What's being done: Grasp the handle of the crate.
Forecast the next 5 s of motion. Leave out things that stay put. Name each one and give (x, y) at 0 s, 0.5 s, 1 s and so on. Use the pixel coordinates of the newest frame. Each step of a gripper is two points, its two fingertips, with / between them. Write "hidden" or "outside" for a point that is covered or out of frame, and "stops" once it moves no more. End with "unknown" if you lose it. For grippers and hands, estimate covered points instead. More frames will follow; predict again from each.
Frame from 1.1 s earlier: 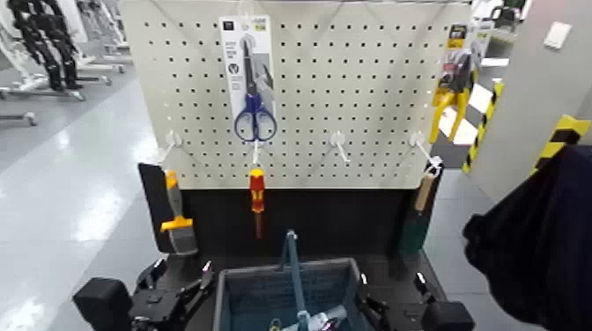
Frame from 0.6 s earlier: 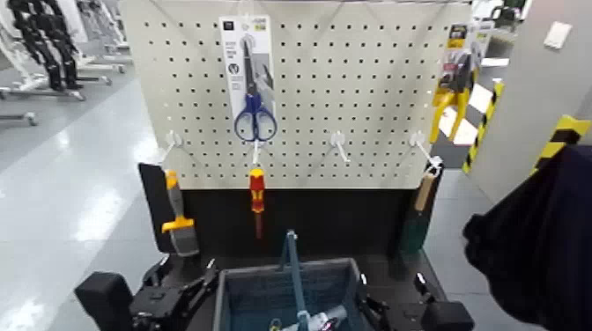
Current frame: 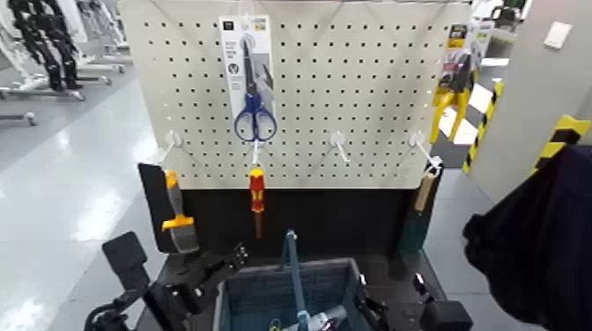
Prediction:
robot's left gripper: (218, 260)/(246, 249) (258, 271)/(273, 252) (284, 273)/(290, 249) (305, 275)/(306, 254) (312, 269)/(312, 268) (315, 269)/(315, 268) (316, 267)/(316, 266) (319, 260)/(319, 258) (327, 257)/(327, 255) stops

